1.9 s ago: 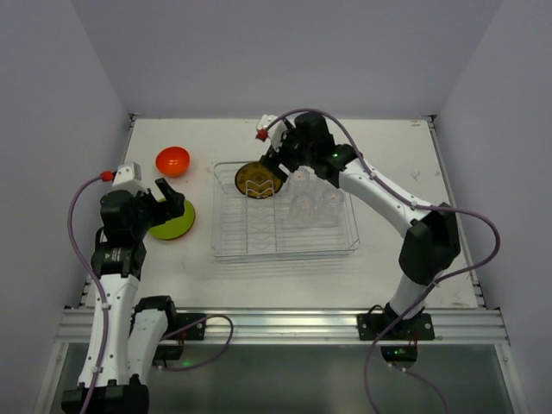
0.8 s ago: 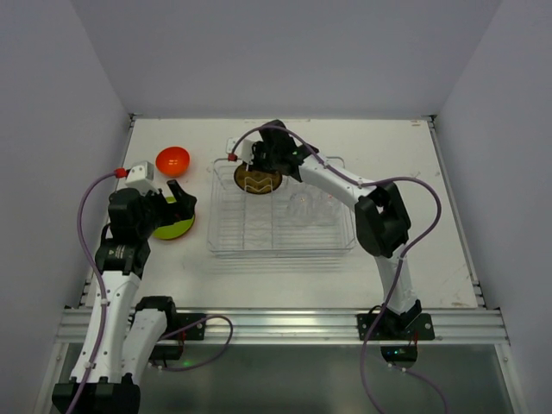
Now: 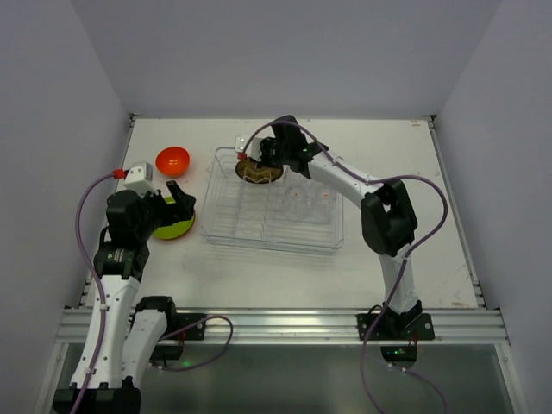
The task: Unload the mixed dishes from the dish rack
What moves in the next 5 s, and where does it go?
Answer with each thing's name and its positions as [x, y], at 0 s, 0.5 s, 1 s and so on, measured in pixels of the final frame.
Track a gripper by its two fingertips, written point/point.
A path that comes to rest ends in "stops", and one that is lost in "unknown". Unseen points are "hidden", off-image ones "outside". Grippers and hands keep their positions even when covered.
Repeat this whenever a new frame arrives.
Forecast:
yellow patterned plate: [260, 170] [263, 161] [261, 155] [256, 196] [246, 193] [195, 188] [166, 209] [167, 215] stops
robot's left gripper: [165, 203]/[194, 198] [163, 203]/[192, 197] [181, 188]/[206, 193] [221, 188]/[236, 197] [241, 196]/[241, 196] [150, 187]/[150, 187] [153, 215]/[154, 215] [144, 224]/[158, 202] [151, 235]/[167, 212] [150, 226]/[171, 206] [257, 179]/[288, 182]
robot's right gripper: [260, 156]/[261, 155] [265, 145]/[266, 144] [277, 143]/[278, 142] [276, 189]/[276, 189] [277, 191]/[279, 190] [308, 190]/[330, 185] [319, 196]/[343, 190] [318, 200]/[342, 192] [319, 200]/[344, 193] [323, 198]/[350, 197] [348, 201]/[376, 203]

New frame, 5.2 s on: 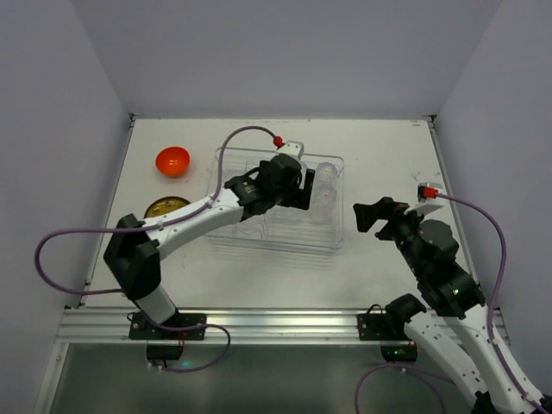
clear glass: [295, 202] [295, 202] [295, 202] [293, 198] [299, 199] [322, 213] [334, 219] [346, 194] [374, 148] [379, 154] [374, 174]
robot's left gripper: [278, 189]/[307, 195] [284, 188]/[312, 196] [284, 189]/[305, 195] [280, 191]/[300, 196] [290, 188]/[308, 191] [315, 207]/[320, 209] [321, 217]/[320, 218] [270, 178]/[290, 177] [213, 212]/[245, 214] [206, 221]/[237, 227] [208, 222]/[238, 229]
robot's right gripper: [356, 204]/[384, 208] [353, 215]/[380, 217] [348, 219]/[374, 219] [348, 221]/[374, 219] [326, 227]/[344, 220] [321, 235]/[329, 223] [327, 235]/[327, 235] [340, 210]/[340, 209] [370, 145]/[371, 145] [365, 166]/[366, 166] [354, 178]/[371, 179]

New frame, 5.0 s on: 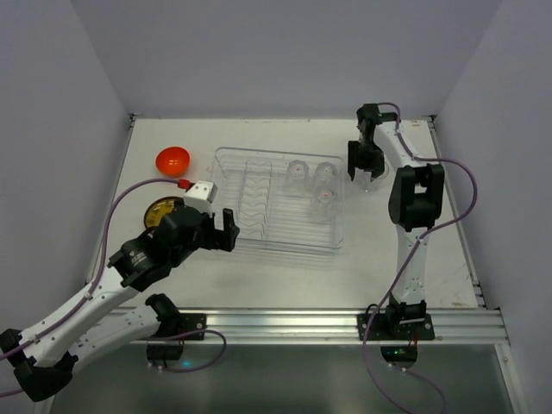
clear glass: [297, 177] [297, 177] [297, 177] [297, 177] [292, 178] [285, 179] [285, 180] [285, 182] [291, 179] [307, 182] [328, 201]
robot's left gripper: [208, 222]/[238, 229] [229, 215]/[260, 219] [286, 174]/[315, 179] [289, 162]/[317, 166] [283, 164]/[311, 169] [273, 162]/[302, 165] [275, 168]/[298, 170] [279, 171]/[300, 174] [278, 160]/[301, 162] [297, 175]/[312, 180] [318, 192]/[323, 197]
robot's right gripper: [354, 178]/[371, 179] [376, 151]/[407, 161] [345, 207]/[365, 213] [349, 211]/[370, 210] [348, 213]/[370, 211] [348, 215]/[369, 213] [347, 215]/[368, 213] [346, 216]/[367, 214] [340, 219]/[360, 216] [329, 224]/[336, 211] [333, 222]/[333, 210]

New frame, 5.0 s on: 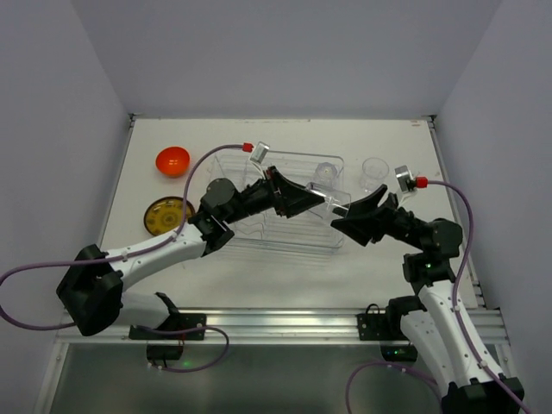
clear glass: [328, 201] [327, 202] [356, 189] [385, 176] [411, 168] [414, 185] [410, 185] [407, 185] hidden [407, 185] [407, 185]
robot's left gripper: [318, 192]/[323, 197] [319, 193]/[321, 199] [314, 193]/[320, 201] [259, 178]/[282, 184] [210, 220]/[240, 227] [209, 224]/[239, 232] [211, 225]/[241, 233] [231, 226]/[259, 233] [281, 195]/[311, 200] [312, 164]/[341, 170] [311, 165]/[338, 171]
robot's right gripper: [333, 222]/[333, 210] [336, 214]/[336, 213] [338, 212]/[338, 212] [363, 187]/[363, 187] [420, 154]/[421, 154] [406, 172]/[406, 173] [395, 171]/[405, 175] [383, 155]/[412, 167] [374, 184]/[399, 197] [380, 200]/[406, 206] [374, 205]/[400, 208]

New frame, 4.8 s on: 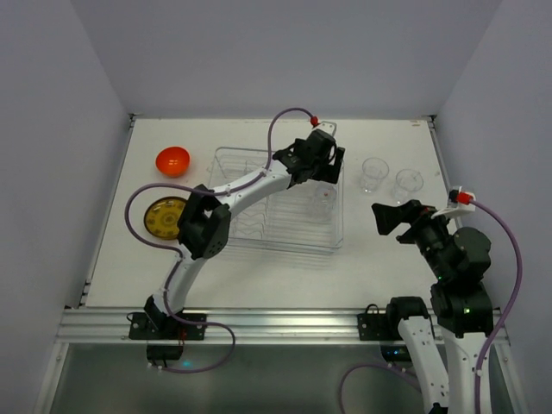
clear glass: [324, 178] [324, 178] [321, 175] [312, 168] [308, 164] [309, 165] [316, 185] [322, 197] [322, 200] [326, 201] [365, 190]
clear glass: [323, 204] [323, 204] [322, 199] [318, 193] stops
robot's left gripper: [309, 168]/[336, 174] [314, 170]/[339, 177] [317, 167]/[337, 172] [300, 156]/[320, 158] [301, 155]/[321, 158] [291, 153]/[313, 153] [293, 178]/[302, 177] [310, 191]/[315, 189] [311, 196]/[314, 194] [302, 197]/[311, 195] [249, 182]/[278, 179]
robot's right gripper: [376, 203]/[402, 207] [372, 206]/[398, 209] [370, 207]/[395, 209] [369, 207]/[395, 209] [369, 207]/[395, 209] [349, 212]/[369, 206] [332, 220]/[332, 210] [332, 214]/[331, 206] [330, 207]/[329, 206] [332, 207]/[332, 207] [361, 186]/[362, 186]

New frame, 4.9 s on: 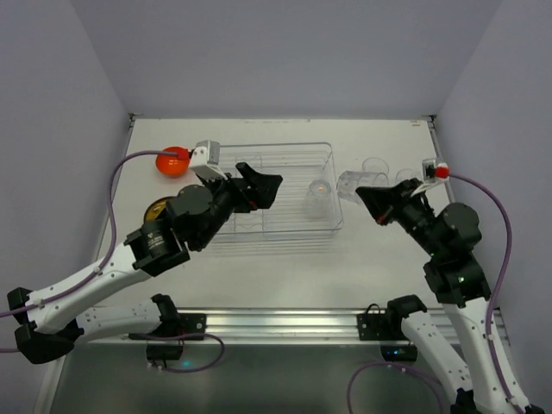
clear glass: [361, 187] [403, 213] [415, 227] stops
robot's left gripper: [252, 179]/[280, 176] [213, 212]/[247, 214] [222, 215]/[255, 221] [235, 214]/[266, 221] [265, 191]/[297, 199] [272, 186]/[305, 189] [264, 184]/[296, 184] [292, 187]/[323, 191] [306, 183]/[334, 190] [306, 184]/[332, 191] [305, 184]/[325, 190]
robot's right gripper: [358, 187]/[359, 187] [397, 204]/[398, 204] [407, 216]/[408, 216] [398, 210]/[410, 216] [398, 175]/[425, 190] [382, 187]/[408, 197] [385, 187]/[411, 198] [389, 190]/[416, 202] [385, 191]/[413, 202] [383, 192]/[410, 202] [380, 192]/[407, 201]

